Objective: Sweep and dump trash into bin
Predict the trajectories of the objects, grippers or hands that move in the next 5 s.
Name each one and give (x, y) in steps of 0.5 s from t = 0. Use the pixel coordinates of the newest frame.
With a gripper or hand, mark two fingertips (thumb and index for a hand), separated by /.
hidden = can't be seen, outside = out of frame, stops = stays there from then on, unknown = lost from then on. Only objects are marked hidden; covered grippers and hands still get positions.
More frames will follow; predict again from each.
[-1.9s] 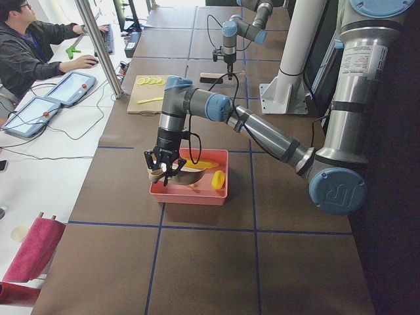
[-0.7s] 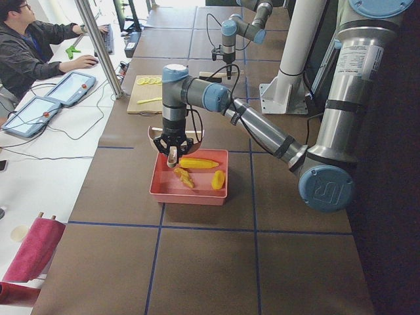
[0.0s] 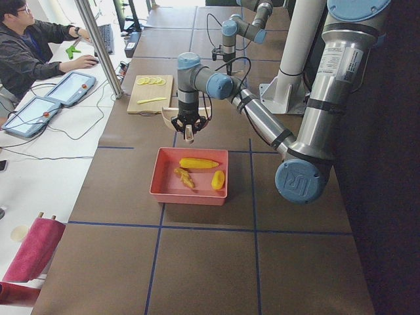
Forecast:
beige dustpan: (187, 120) (197, 116) (207, 112) (217, 109) stops
hand on the right: (86, 38)/(91, 41) (91, 36)/(97, 37) (96, 33)/(102, 33) (101, 31)/(107, 30) stops
robot's left gripper: (186, 138)/(192, 138) (201, 127)/(207, 126) (214, 124)/(220, 124) (217, 123)/(223, 123) (216, 123)/(222, 123) (216, 121)/(221, 121) (213, 121)/(220, 121) (209, 115)/(224, 116) (209, 107)/(224, 108) (199, 108)/(215, 109) (178, 128)/(195, 123)

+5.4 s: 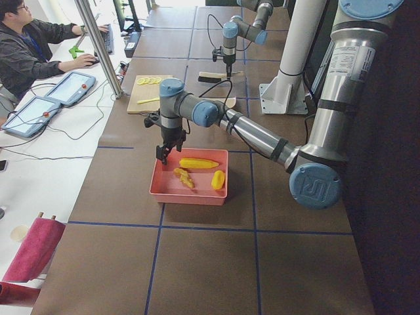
hand brush with black bristles: (217, 77) (217, 77) (216, 76) (215, 74) (213, 63) (212, 52) (215, 45) (217, 38) (218, 36) stops
hand on the left: (89, 57)/(96, 58) (76, 52)/(83, 48) (52, 49)/(60, 48) (31, 49)/(39, 50) (25, 53)/(30, 55) (20, 56)/(25, 58) (21, 56)/(26, 59) (21, 56)/(27, 59) (20, 57)/(25, 61) (19, 59)/(22, 62) (17, 60)/(20, 64)
hand on the right: (101, 31)/(108, 30) (72, 34)/(78, 31) (34, 43)/(35, 42) (3, 50)/(1, 52) (4, 52)/(1, 53) (5, 53)/(1, 54) (6, 53)/(2, 54) (8, 53)/(4, 55) (11, 54)/(9, 57) (15, 55)/(15, 59) (19, 57)/(22, 60)
robot's left gripper: (166, 164)/(179, 152) (178, 212)/(185, 192) (187, 230)/(194, 207) (196, 236)/(201, 211) stops
robot's right gripper: (228, 79)/(228, 77) (228, 79)/(228, 77) (228, 79)/(228, 77) (226, 78)/(226, 76) (221, 69)/(222, 66) (223, 53)/(223, 50) (226, 40)/(226, 38) (228, 37)/(227, 36) (229, 35)/(228, 34) (229, 35)/(229, 32) (225, 31)/(225, 25)

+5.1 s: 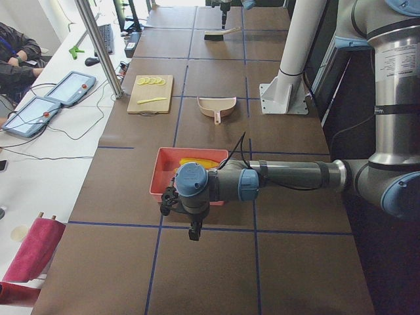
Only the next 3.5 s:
hand on the left: (16, 60)/(19, 65) outside outside outside outside outside outside (49, 47)/(55, 51)
hand on the right: (20, 57)/(24, 61) (33, 55)/(38, 58) (46, 54)/(53, 56) (46, 54)/(53, 56) (47, 54)/(53, 56) (47, 54)/(54, 56) outside outside
robot's right gripper: (223, 27)/(223, 22) (221, 12)/(221, 7) (222, 2)/outside stops

